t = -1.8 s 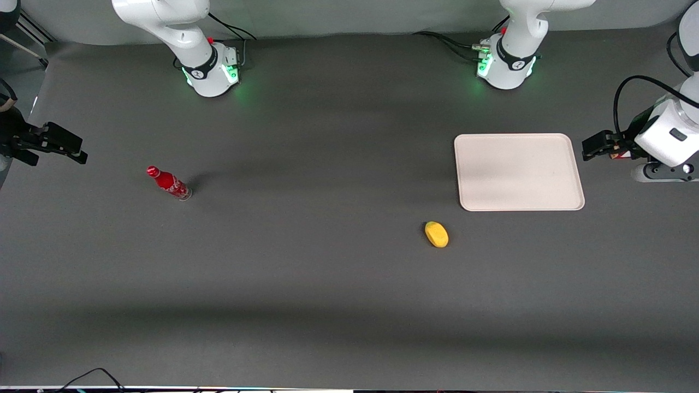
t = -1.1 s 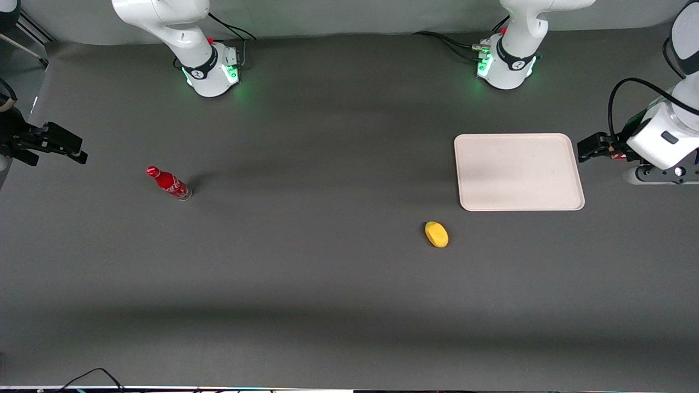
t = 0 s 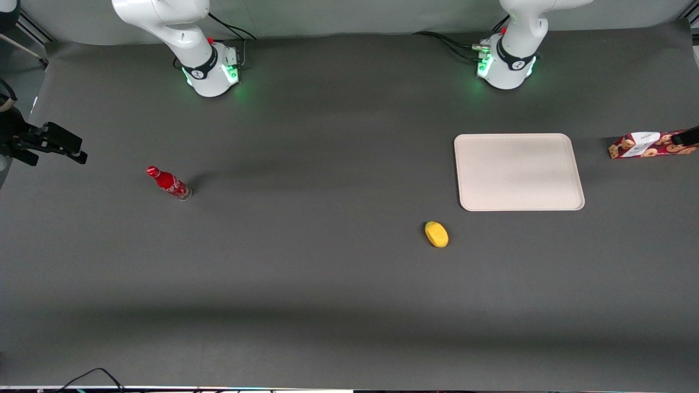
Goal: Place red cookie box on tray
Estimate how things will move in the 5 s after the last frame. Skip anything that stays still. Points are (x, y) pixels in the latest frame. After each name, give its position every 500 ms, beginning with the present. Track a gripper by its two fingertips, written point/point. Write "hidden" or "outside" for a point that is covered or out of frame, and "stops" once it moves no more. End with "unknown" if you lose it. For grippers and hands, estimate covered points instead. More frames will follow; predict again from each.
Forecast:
right gripper: (674, 143)/(672, 138) outside outside outside (685, 139)/(679, 112) (682, 140)/(672, 114) (679, 140)/(665, 116) (675, 142)/(659, 119) (671, 145)/(655, 122) (669, 144)/(657, 126) (669, 140)/(664, 129)

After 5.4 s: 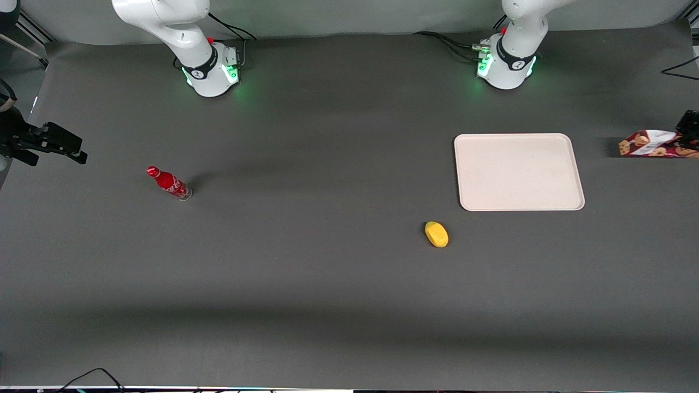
red cookie box: (667, 144) (696, 144) (698, 133) (685, 131) (654, 135) (623, 139) (596, 144) (584, 151) (579, 155) (574, 156) (571, 157)
right gripper: (679, 143)/(675, 131) outside outside outside outside (623, 136)/(619, 143) (592, 139)/(590, 146) (578, 143)/(578, 151) (572, 146)/(572, 154) (568, 148)/(568, 155) (564, 150)/(564, 157)

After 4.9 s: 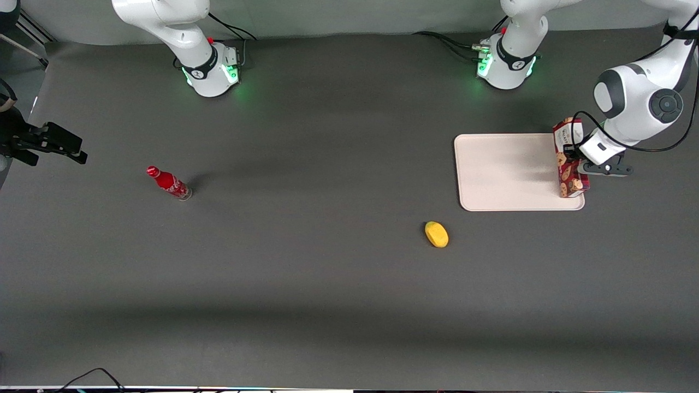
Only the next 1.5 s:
right gripper: (565, 150)/(565, 156) (561, 151)/(563, 158) (565, 154)/(567, 161) (595, 151)/(594, 163)

